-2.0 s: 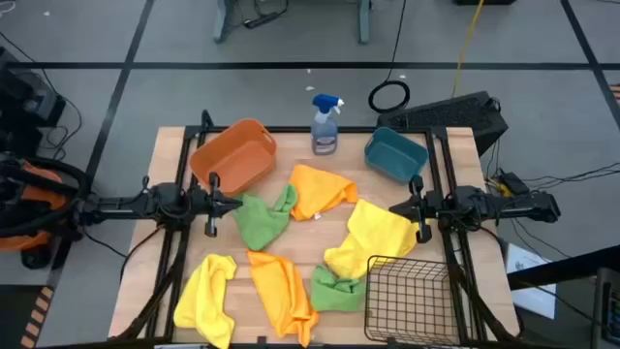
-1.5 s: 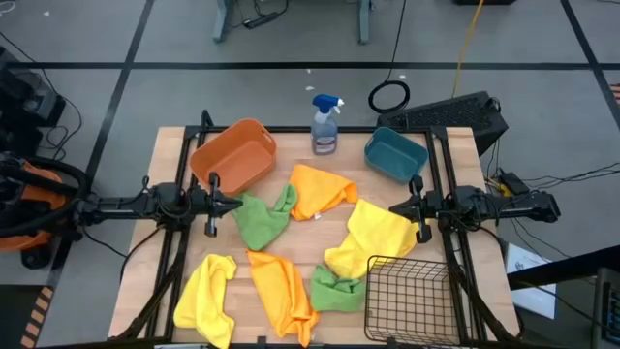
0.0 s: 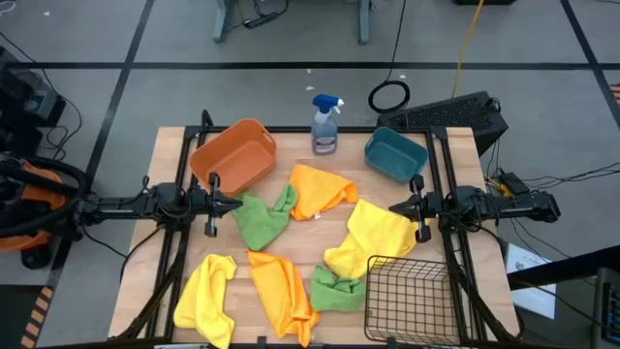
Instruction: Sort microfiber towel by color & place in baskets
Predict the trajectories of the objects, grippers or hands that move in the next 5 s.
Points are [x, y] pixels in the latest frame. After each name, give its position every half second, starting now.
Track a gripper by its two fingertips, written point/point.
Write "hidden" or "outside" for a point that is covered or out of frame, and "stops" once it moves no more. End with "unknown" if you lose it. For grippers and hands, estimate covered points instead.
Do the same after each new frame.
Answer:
robot's left gripper: [243, 204]/[243, 205] [243, 204]/[243, 205] [243, 203]/[243, 205] [243, 198]/[243, 200] [240, 189]/[241, 190] [236, 177]/[236, 178] [271, 210]/[271, 211] [289, 227]/[289, 228] [296, 218]/[296, 220] stops
robot's right gripper: [389, 209]/[389, 209] [393, 204]/[393, 204] [389, 190]/[389, 190] [361, 191]/[361, 191] [345, 207]/[345, 207] [338, 219]/[338, 219] [337, 229]/[337, 228] [340, 225]/[340, 225] [335, 215]/[338, 208] [327, 198]/[333, 185] [313, 198]/[322, 182]

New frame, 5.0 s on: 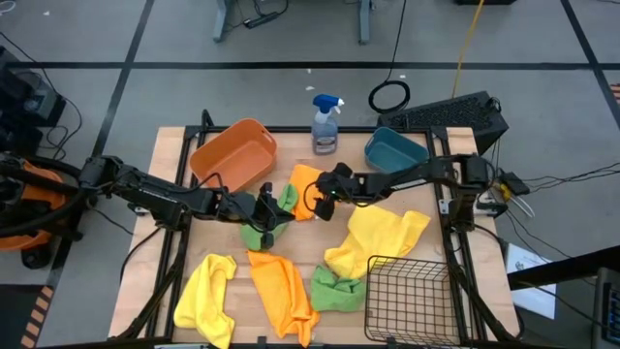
orange microfiber towel: [319, 190] [316, 190] [310, 192] [308, 198] [308, 211] [313, 230] [316, 242] [319, 240] [321, 242] [325, 252] [326, 253]
robot's left gripper: [294, 217]/[294, 218] [292, 221]/[292, 222] [292, 221]/[292, 222] [293, 217]/[293, 218] [299, 223]/[298, 229] [305, 225]/[304, 245] [316, 228]/[316, 250] [315, 228]/[316, 250] [317, 239]/[317, 248] [317, 251]/[316, 253] [317, 250]/[317, 251]
robot's right gripper: [313, 198]/[322, 182] [313, 200]/[320, 186] [316, 196]/[316, 195] [314, 199]/[315, 198] [318, 216]/[318, 215] [321, 227]/[321, 227] [325, 242]/[325, 242] [320, 232]/[320, 231] [318, 236]/[319, 233] [342, 259]/[345, 237] [363, 272]/[367, 251]

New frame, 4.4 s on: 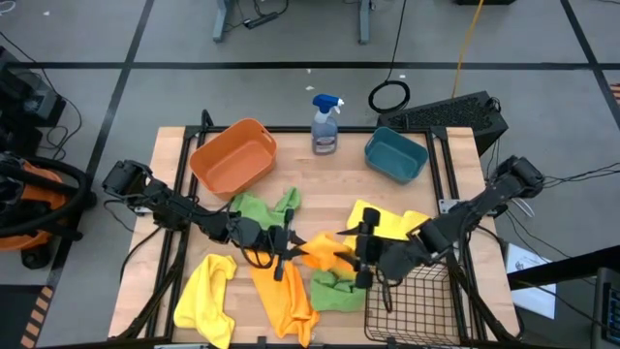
orange microfiber towel: [325, 252] [326, 253] [328, 254] [329, 255] [329, 254] [328, 254] [326, 256] [324, 258] [322, 259] [350, 231] [369, 237]
robot's left gripper: [317, 250]/[316, 252] [317, 250]/[317, 251] [318, 246]/[318, 248] [318, 246]/[318, 248] [318, 246]/[318, 248] [318, 247]/[317, 250] [318, 248]/[317, 250] [317, 253]/[316, 255] [317, 252]/[315, 260] [308, 227]/[306, 250] [306, 198]/[308, 220]
robot's right gripper: [335, 254]/[338, 235] [363, 269]/[367, 247] [351, 283]/[352, 272] [344, 288]/[344, 278] [371, 280]/[371, 259] [349, 267]/[352, 248] [334, 267]/[339, 245] [322, 263]/[325, 247] [322, 257]/[323, 256] [356, 230]/[356, 229] [384, 260]/[384, 259]

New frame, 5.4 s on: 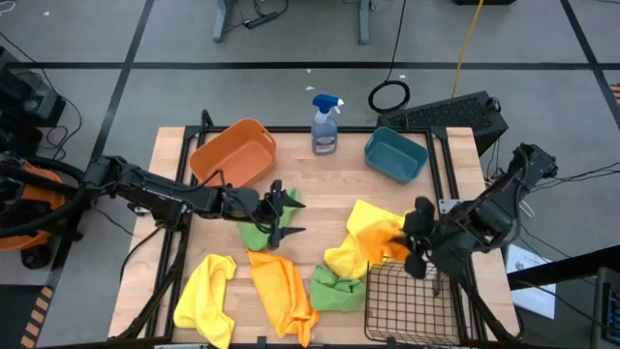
orange microfiber towel: [385, 241] [392, 179] [395, 171] [397, 163] stops
robot's left gripper: [305, 208]/[304, 230] [305, 215]/[304, 236] [306, 215]/[304, 236] [305, 219]/[303, 240] [304, 226]/[300, 248] stops
robot's right gripper: [387, 237]/[388, 236] [398, 176]/[398, 175] [397, 150]/[397, 150] [392, 151]/[394, 149] [394, 157]/[399, 152] [411, 160]/[424, 149] [404, 156]/[411, 150] [410, 167]/[411, 166] [410, 160]/[410, 160] [407, 162]/[407, 162] [410, 157]/[410, 157]

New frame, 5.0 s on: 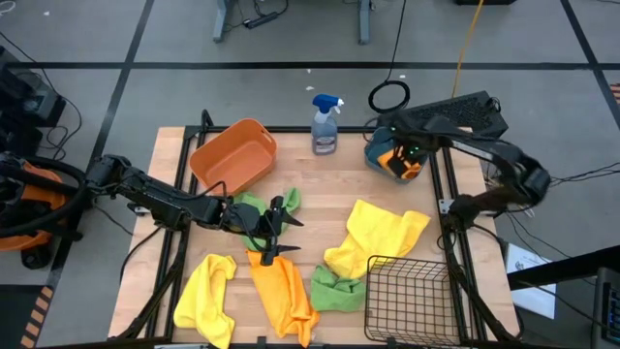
long orange microfiber towel: [284, 295] [284, 295] [284, 295] [288, 296] [292, 294] [292, 281] [293, 268] [293, 265] [291, 272] stops
robot's left gripper: [303, 226]/[300, 248] [289, 255]/[282, 276] [284, 279]/[281, 302] [285, 281]/[286, 301] [285, 291]/[285, 292] [282, 276]/[281, 277] [288, 250]/[288, 251] [288, 262]/[288, 263] [288, 266]/[287, 267] [289, 271]/[289, 272] [292, 264]/[289, 278]
robot's right gripper: [410, 157]/[410, 157] [405, 168]/[405, 168] [377, 196]/[377, 196] [364, 220]/[364, 220] [349, 240]/[349, 240] [333, 252]/[333, 252] [306, 280]/[305, 266] [297, 276]/[298, 255] [292, 276]/[293, 256] [286, 271]/[286, 262] [290, 265]/[290, 264]

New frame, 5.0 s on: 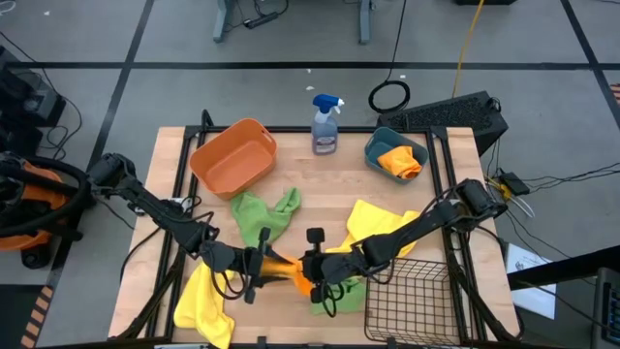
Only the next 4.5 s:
long orange microfiber towel: [292, 271] [297, 269] [300, 265] [301, 261] [309, 256] [309, 244] [311, 233] [314, 224] stops
robot's left gripper: [292, 264]/[289, 278] [293, 258]/[288, 281] [299, 260]/[295, 282] [298, 252]/[296, 275] [283, 254]/[281, 278] [300, 244]/[299, 268] [301, 236]/[302, 260] [308, 220]/[309, 243] [310, 230]/[310, 232] [305, 221]/[305, 222]
robot's right gripper: [290, 265]/[290, 264] [302, 263]/[302, 263] [304, 259]/[304, 258] [303, 251]/[303, 250] [316, 246]/[316, 246] [314, 234]/[314, 233] [318, 221]/[318, 221] [317, 214]/[317, 213] [318, 224]/[320, 217] [330, 241]/[334, 224]

